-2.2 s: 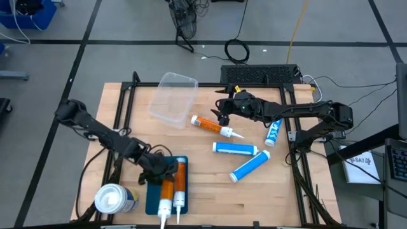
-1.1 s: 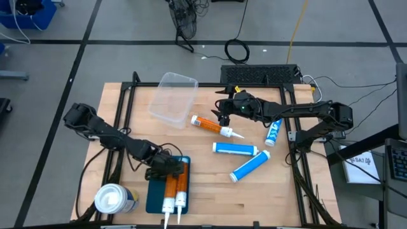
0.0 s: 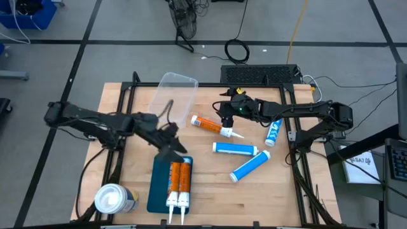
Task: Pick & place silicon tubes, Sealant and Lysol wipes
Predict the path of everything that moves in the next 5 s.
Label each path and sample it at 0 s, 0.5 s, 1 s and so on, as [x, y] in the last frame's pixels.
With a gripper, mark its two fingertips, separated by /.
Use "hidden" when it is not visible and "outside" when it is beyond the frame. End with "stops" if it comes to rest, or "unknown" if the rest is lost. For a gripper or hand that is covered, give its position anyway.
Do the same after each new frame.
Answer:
orange sealant tube with white nozzle: [214, 127] [214, 127] [216, 125] [218, 121] [220, 117] [220, 117] [219, 117] [219, 116] [215, 113] [216, 109] [217, 106]
robot's left gripper: [187, 153]/[185, 162] [187, 115]/[185, 133] [184, 110]/[183, 126] stops
robot's right gripper: [216, 110]/[220, 95] [212, 120]/[216, 105] [206, 124]/[209, 110] [223, 131]/[227, 117] [225, 128]/[230, 115] [228, 126]/[233, 113] [228, 126]/[232, 117] [227, 125]/[230, 118] [223, 119]/[226, 111] [225, 117]/[228, 109] [226, 113]/[230, 106]

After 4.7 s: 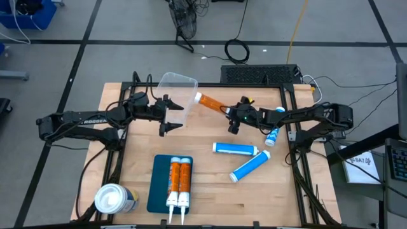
orange sealant tube with white nozzle: [218, 107] [217, 106] [216, 104] [215, 113] [215, 119] [215, 123] [214, 126] [217, 118] [220, 102] [219, 104] [215, 116]
robot's right gripper: [226, 114]/[229, 106] [224, 114]/[228, 106] [223, 113]/[227, 106] [220, 124]/[222, 116] [221, 126]/[222, 118] [222, 134]/[220, 126] [222, 135]/[220, 127] [221, 132]/[220, 124] [221, 114]/[224, 106] [225, 106]/[230, 100] [219, 117]/[222, 109]

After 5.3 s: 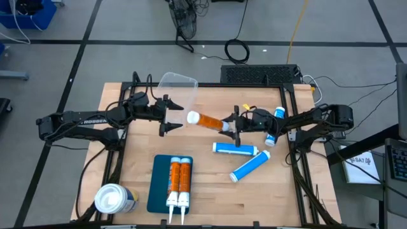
orange sealant tube with white nozzle: [212, 123] [212, 124] [212, 124] [212, 124] [213, 123] [206, 121] [193, 118] [183, 113] [175, 117] [167, 123] [157, 123]
robot's left gripper: [184, 109]/[183, 125] [185, 107]/[184, 124] [192, 115]/[189, 132] [206, 112]/[205, 130] [211, 112]/[210, 128] [210, 116]/[210, 125] [196, 113]/[196, 123] [187, 114]/[185, 119] [177, 122]/[178, 126] [167, 118]/[173, 125] [155, 118]/[159, 128]
robot's right gripper: [217, 130]/[218, 121] [217, 131]/[217, 122] [217, 131]/[217, 122] [217, 131]/[217, 122] [217, 131]/[217, 122] [217, 132]/[217, 120] [217, 129]/[219, 115] [217, 128]/[220, 114] [218, 128]/[220, 114] [218, 127]/[220, 113] [219, 118]/[224, 106]

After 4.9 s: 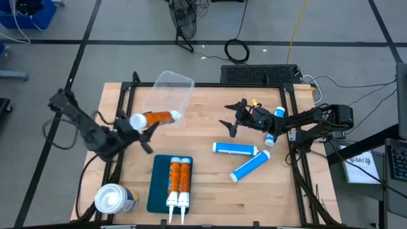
orange sealant tube with white nozzle: [156, 118] [162, 143] [167, 168] [163, 176] stops
robot's left gripper: [153, 112]/[160, 120] [166, 148]/[167, 158] [169, 157]/[174, 164] [161, 165]/[169, 170] [159, 165]/[167, 169] [152, 165]/[163, 171] [161, 162]/[168, 170] [171, 123]/[176, 135] [168, 117]/[171, 129] [167, 116]/[166, 129] [167, 114]/[168, 126]
robot's right gripper: [218, 119]/[223, 106] [219, 118]/[224, 106] [219, 119]/[225, 107] [219, 119]/[225, 107] [221, 120]/[226, 107] [221, 118]/[227, 106] [221, 118]/[227, 106] [221, 118]/[227, 106] [221, 118]/[227, 106] [227, 121]/[233, 109] [260, 119]/[273, 113]

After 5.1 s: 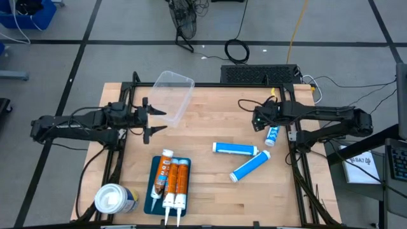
blue silicone tube with white ends: [275, 127] [275, 127] [275, 127] [274, 126] [272, 125] [271, 124] [270, 123] [268, 122] [265, 122] stops
robot's right gripper: [262, 122]/[275, 117] [267, 133]/[281, 131] [268, 133]/[282, 132] [266, 132]/[279, 131] [266, 130]/[279, 130] [262, 126]/[275, 126] [263, 124]/[276, 124] [261, 123]/[273, 122] [256, 124]/[269, 122] [256, 132]/[268, 131] [267, 133]/[280, 133]

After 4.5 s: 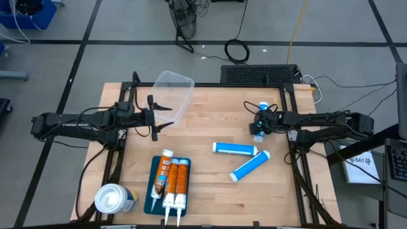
blue silicone tube with white ends: [261, 122] [264, 121] [267, 121] [270, 121] [269, 121] [269, 122] [269, 122] [269, 122] [268, 122] [264, 121] [257, 117]
robot's right gripper: [256, 132]/[268, 131] [267, 133]/[280, 133] [264, 125]/[277, 125] [261, 115]/[274, 114] [251, 105]/[263, 102] [239, 100]/[249, 94] [254, 113]/[266, 106] [267, 128]/[279, 123] [261, 128]/[274, 124] [262, 129]/[270, 126] [254, 124]/[261, 121]

